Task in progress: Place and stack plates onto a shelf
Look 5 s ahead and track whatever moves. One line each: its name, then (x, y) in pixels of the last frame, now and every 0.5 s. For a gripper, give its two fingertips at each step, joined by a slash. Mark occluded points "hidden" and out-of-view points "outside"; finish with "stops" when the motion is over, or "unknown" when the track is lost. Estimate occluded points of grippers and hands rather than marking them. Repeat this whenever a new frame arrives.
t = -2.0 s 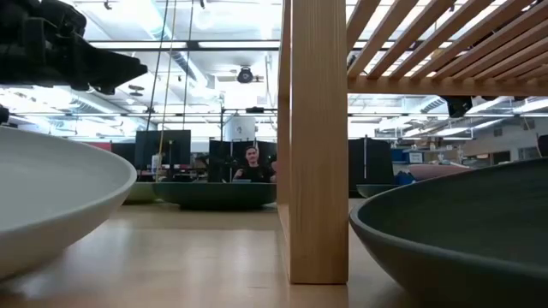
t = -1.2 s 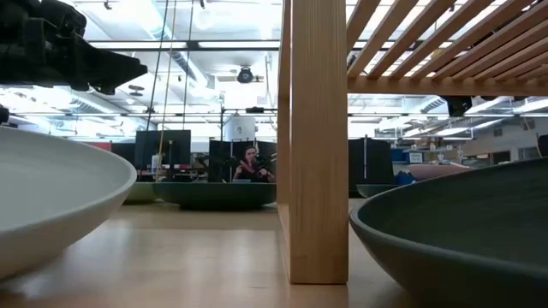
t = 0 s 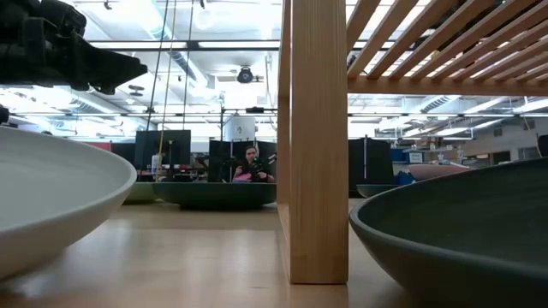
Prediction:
pink plate: (438, 175) (438, 175) (438, 175) (438, 175) (438, 175) (438, 175) (438, 175) (440, 175) (443, 175) (463, 170) (469, 170)
grey plate: (397, 193) (397, 193) (397, 193) (397, 193) (397, 193) (397, 193) (397, 193) (397, 193) (397, 193) (406, 185) (408, 188)
robot's right gripper: (402, 32)/(406, 45) (375, 68)/(386, 73) (382, 111)/(395, 113) (393, 137)/(407, 137) (401, 156)/(415, 154) (402, 164)/(416, 161) (403, 169)/(417, 165) (406, 171)/(419, 168) (413, 178)/(423, 175) (417, 176)/(420, 176) (421, 175)/(421, 175)

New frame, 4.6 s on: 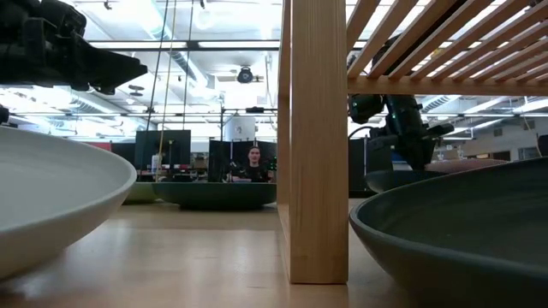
pink plate: (467, 169) (468, 169) (464, 160) (448, 131) (396, 83) (370, 34) (349, 2) (365, 5) (380, 8) (388, 12) (386, 15)
robot's right gripper: (418, 176)/(419, 176) (423, 174)/(423, 173) (419, 153)/(420, 153) (416, 118)/(417, 118) (375, 57)/(375, 57) outside outside outside outside outside outside

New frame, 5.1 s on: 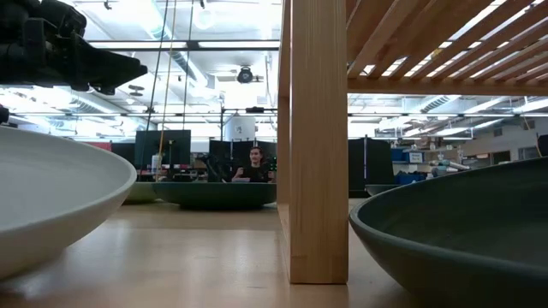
pink plate: (385, 15) (375, 18) (398, 21) stops
light green plate: (133, 192) (133, 192) (133, 192) (133, 192) (133, 192) (133, 192) (133, 192) (133, 192) (132, 191) (130, 188) (147, 156)
robot's left gripper: (147, 70)/(141, 64) (148, 70)/(141, 64) (147, 70)/(141, 64) (147, 61)/(140, 50) (148, 30)/(142, 17) (175, 70)/(173, 58) (133, 145)/(132, 139) (120, 175)/(118, 175) (105, 200)/(103, 202) (108, 199)/(108, 199) (123, 176)/(123, 176)
robot's right gripper: outside outside outside outside outside outside outside (363, 0)/(364, 10) stops

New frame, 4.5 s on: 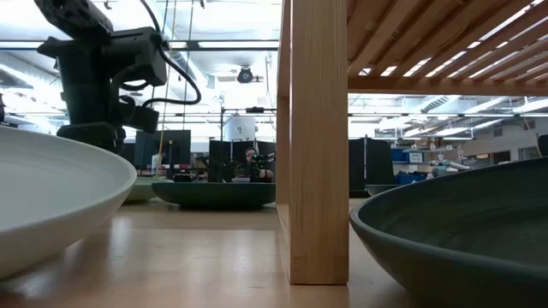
light green plate: (130, 188) (148, 154) (167, 120) (186, 89) (210, 74) (222, 68) (229, 59) (233, 44) (232, 29) (233, 26) (235, 26)
robot's left gripper: (108, 199)/(108, 199) (124, 174)/(124, 174) (147, 135)/(147, 135) (201, 83)/(201, 83) (225, 70)/(225, 70) (232, 80)/(232, 80) (239, 69)/(239, 69) (240, 59)/(240, 59) (235, 54)/(235, 54) (239, 54)/(239, 58) (242, 54)/(242, 60)
robot's right gripper: (364, 2)/(365, 12) (364, 2)/(365, 12) (359, 0)/(361, 9) (351, 7)/(356, 15) outside/(326, 4) (286, 25)/(294, 32) (265, 32)/(273, 39) (265, 34)/(273, 41) (267, 35)/(272, 40) (270, 40)/(270, 40) (271, 41)/(271, 41)

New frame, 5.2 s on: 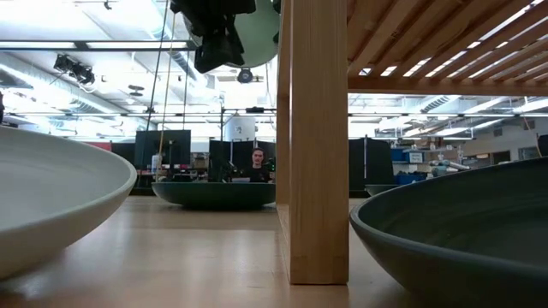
light green plate: (235, 26) (274, 16) (312, 7) hidden hidden hidden (462, 6) (477, 11) (482, 14) (487, 17) (488, 18)
robot's left gripper: (242, 52)/(242, 62) (241, 52)/(242, 63) (247, 56)/(250, 65) (252, 59)/(254, 68) stops
robot's right gripper: (273, 44)/(273, 44) (292, 48)/(292, 48) (347, 28)/(347, 28) (426, 6)/(426, 6) outside/(494, 0) outside outside outside outside outside outside

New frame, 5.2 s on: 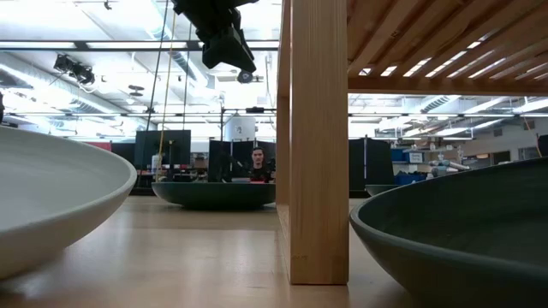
robot's right gripper: (542, 48)/(530, 60) (517, 46)/(506, 59) (456, 43)/(451, 52) (423, 72)/(426, 75) (413, 114)/(417, 116) (427, 137)/(433, 137) (418, 146)/(425, 147) (421, 169)/(427, 169) (424, 185)/(430, 184) (429, 193)/(434, 192) (430, 192)/(432, 192)

